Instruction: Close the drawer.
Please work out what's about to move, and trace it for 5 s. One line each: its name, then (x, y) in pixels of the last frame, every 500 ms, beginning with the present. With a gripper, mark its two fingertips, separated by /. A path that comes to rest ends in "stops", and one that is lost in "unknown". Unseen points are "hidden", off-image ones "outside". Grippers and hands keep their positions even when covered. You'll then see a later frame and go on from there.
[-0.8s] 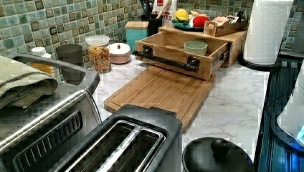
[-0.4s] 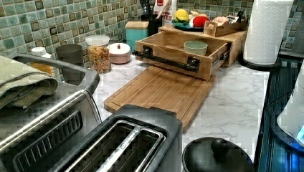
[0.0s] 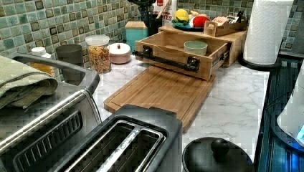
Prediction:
wooden drawer with black handle: (182, 53) (182, 53) (182, 53) (182, 53) (182, 53) (182, 53) (182, 53) (182, 53) (185, 51) (190, 49) (196, 46)
light green bowl: (196, 48) (196, 48) (196, 48) (196, 48) (196, 48) (196, 48) (196, 48) (196, 48) (198, 47) (202, 45) (207, 42)
black robot gripper: (145, 26)/(148, 24) (139, 31)/(142, 30) (132, 37)/(135, 36) (133, 46)/(136, 46) (139, 58)/(141, 57) (144, 69)/(147, 69) (150, 74)/(153, 74) (157, 77)/(160, 76) (163, 73)/(166, 72) (170, 67)/(173, 67) (178, 60)/(181, 60)

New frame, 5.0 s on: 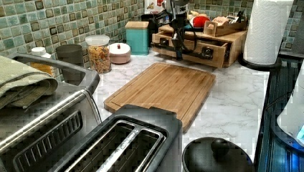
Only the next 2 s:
black robot gripper: (178, 60)/(181, 60) (184, 56)/(187, 56) (187, 56)/(189, 55) stops

